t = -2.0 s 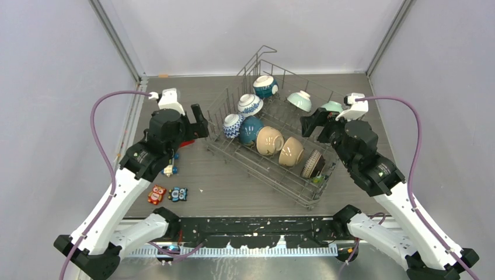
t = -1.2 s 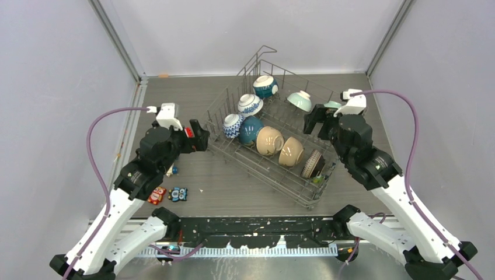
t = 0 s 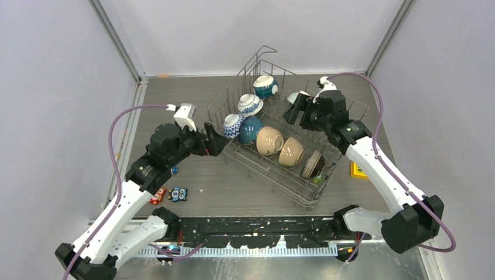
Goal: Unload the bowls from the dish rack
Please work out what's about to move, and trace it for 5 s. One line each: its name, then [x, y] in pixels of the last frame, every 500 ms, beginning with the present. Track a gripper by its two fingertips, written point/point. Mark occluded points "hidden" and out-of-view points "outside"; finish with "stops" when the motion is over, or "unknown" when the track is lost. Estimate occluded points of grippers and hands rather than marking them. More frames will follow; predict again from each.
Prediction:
wire dish rack: [282, 132] [282, 132] [282, 132] [282, 132] [282, 132] [282, 132] [279, 131] [270, 127] [264, 123] stops
dark patterned bowl with tan interior: [313, 164] [313, 164] [313, 164] [313, 164] [313, 164] [313, 164] [315, 162] [312, 153] [307, 143] stops
teal and white bowl: [265, 87] [265, 87] [265, 87] [265, 87] [265, 87] [265, 87] [260, 87] [241, 90] [229, 90] stops
white bowl with blue floral pattern: [250, 104] [250, 104] [250, 104] [250, 104] [250, 104] [250, 104] [246, 106] [232, 111] [223, 113] hidden hidden
blue and white geometric bowl: [234, 126] [234, 126] [234, 126] [234, 126] [234, 126] [234, 126] [231, 128] [222, 136] [218, 138] stops
solid blue bowl: [251, 131] [251, 131] [251, 131] [251, 131] [251, 131] [251, 131] [249, 132] [242, 137] [238, 137] stops
tan bowl: [270, 141] [270, 141] [270, 141] [270, 141] [270, 141] [270, 141] [269, 142] [263, 142] [259, 139] stops
tan bowl: [291, 152] [291, 152] [291, 152] [291, 152] [291, 152] [291, 152] [292, 151] [288, 146] [284, 141] stops
pale green bowl: [299, 101] [299, 101] [299, 101] [299, 101] [299, 101] [299, 101] [295, 98] [278, 95] [267, 91] stops
pale green bowl: hidden [331, 111] [331, 111] [331, 111] [331, 111] [331, 111] [327, 107] [311, 97] [299, 89] stops
small green toy: [316, 179] [316, 179] [316, 179] [316, 179] [316, 179] [316, 179] [318, 178] [316, 171] [313, 162] stops
robot's left gripper: [207, 135]/[227, 138] [196, 139]/[218, 137] [199, 145]/[220, 142] [195, 120]/[218, 121] [204, 98]/[223, 104] [213, 105]/[217, 106] [212, 109]/[214, 110] [203, 121]/[205, 121] [197, 126]/[200, 126] [199, 128]/[208, 125] [188, 121]/[211, 117]
robot's right gripper: [285, 116]/[303, 120] [309, 122]/[329, 128] [339, 144]/[360, 157] [334, 153]/[352, 164] [333, 153]/[346, 161] [337, 154]/[342, 157] [342, 153]/[342, 153] [336, 139]/[336, 139] [327, 126]/[328, 126] [308, 117]/[331, 122] [323, 110]/[348, 119]

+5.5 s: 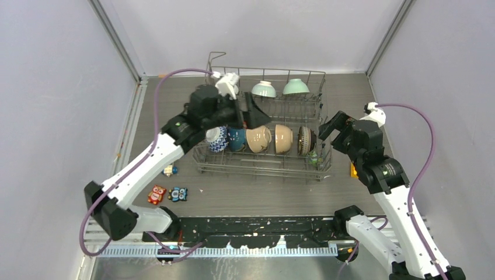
robot's left gripper: [251, 117]/[269, 117] [282, 128]/[300, 128] [297, 130]/[310, 128] [298, 137]/[310, 134] [302, 136]/[310, 134] [304, 140]/[310, 138] [307, 139]/[309, 138] [308, 138]/[309, 137] stops
robot's right gripper: [322, 127]/[343, 138] [326, 140]/[347, 152] [326, 149]/[342, 159] [322, 150]/[335, 158] [320, 150]/[332, 158] [321, 150]/[332, 158] [321, 151]/[331, 157] [325, 154]/[331, 157] stops

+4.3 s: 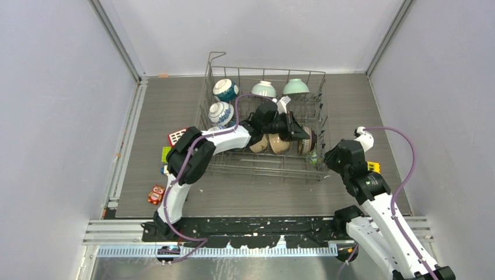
dark patterned bowl with tan interior: [307, 140] [307, 140] [307, 140] [307, 139] [307, 139] [307, 139] [306, 121] [306, 108] [300, 108] [282, 116] [255, 140]
robot's left gripper: [308, 137]/[309, 136] [306, 136]/[307, 135] [305, 135]/[306, 134] [305, 134]/[306, 133] [305, 133]/[306, 133] [304, 133]/[305, 132] [304, 121]/[305, 120] [302, 102]/[302, 102] [301, 104]/[301, 103] [282, 114]/[283, 115] [256, 158]/[257, 159]
robot's right gripper: [327, 155]/[331, 157] [327, 155]/[331, 157] [327, 155]/[331, 157] [327, 155]/[331, 157] [327, 155]/[331, 157] [327, 155]/[331, 157] [327, 155]/[331, 158] [327, 155]/[331, 158] [322, 143]/[339, 153] [334, 126]/[354, 137] [300, 114]/[320, 117]

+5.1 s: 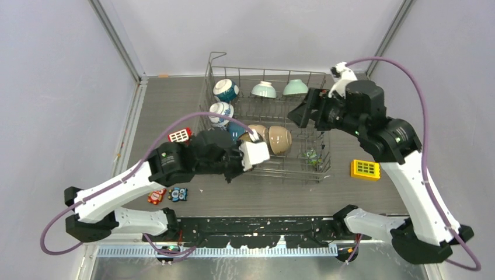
dark patterned bowl with tan interior: [249, 147] [248, 171] [251, 172] [250, 175] [249, 177] [248, 177] [249, 175] [271, 154] [281, 138] [281, 133] [280, 131]
robot's left gripper: [253, 166]/[254, 168] [244, 188]/[244, 190] [246, 189]/[246, 191] [241, 195]/[240, 197] [241, 196]/[240, 198] [240, 195]/[240, 197] [246, 176]/[241, 198] [239, 146]/[252, 178] [247, 130]/[272, 133] [244, 131]/[269, 126] [250, 126]/[270, 124]
robot's right gripper: [289, 115]/[310, 115] [284, 132]/[304, 126] [261, 159]/[275, 149] [258, 163]/[269, 154] [257, 168]/[266, 161] [258, 170]/[262, 167] [260, 167]/[260, 167] [288, 144]/[289, 144] [301, 132]/[301, 132] [302, 127]/[302, 127] [297, 128]/[298, 128]

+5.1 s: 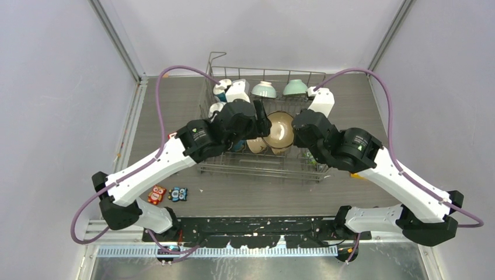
dark patterned bowl with tan interior: [279, 130] [277, 130] [276, 130] [274, 131] [259, 117] [213, 87] [181, 76] [168, 81] [172, 93] [171, 96] [174, 100]
robot's left gripper: [252, 124]/[270, 122] [257, 124]/[264, 124] [253, 126]/[264, 125] [257, 128]/[258, 128] [250, 124]/[251, 124] [195, 85]/[196, 85] [164, 84]/[165, 83] [160, 94]/[160, 93] [164, 105]/[164, 105] [163, 108]/[164, 107] [166, 111]/[166, 110]
robot's right gripper: [296, 129]/[297, 129] [294, 129]/[294, 129] [293, 129]/[294, 129] [291, 129]/[292, 129] [278, 126]/[306, 125] [313, 139]/[338, 138] [313, 146]/[337, 146] [312, 145]/[337, 146] [307, 145]/[332, 146] [303, 145]/[328, 145] [299, 144]/[325, 143]

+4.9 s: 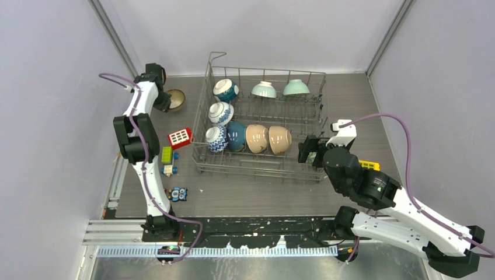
robot's left gripper: [166, 111]/[166, 110] [166, 111]/[167, 110] [167, 112]/[167, 112] [167, 114]/[168, 112] [165, 116]/[170, 110] [154, 103]/[168, 86] [165, 84]/[187, 71] [214, 91]/[240, 94] [256, 126]/[277, 129] [270, 136]/[287, 134] [268, 141]/[284, 137]
robot's right gripper: [299, 144]/[325, 144] [299, 143]/[325, 143] [300, 143]/[326, 143] [301, 143]/[327, 143] [304, 143]/[330, 143] [309, 139]/[336, 138] [304, 129]/[332, 126] [294, 126]/[323, 123] [313, 128]/[337, 134] [325, 141]/[343, 151] [323, 146]/[343, 155]

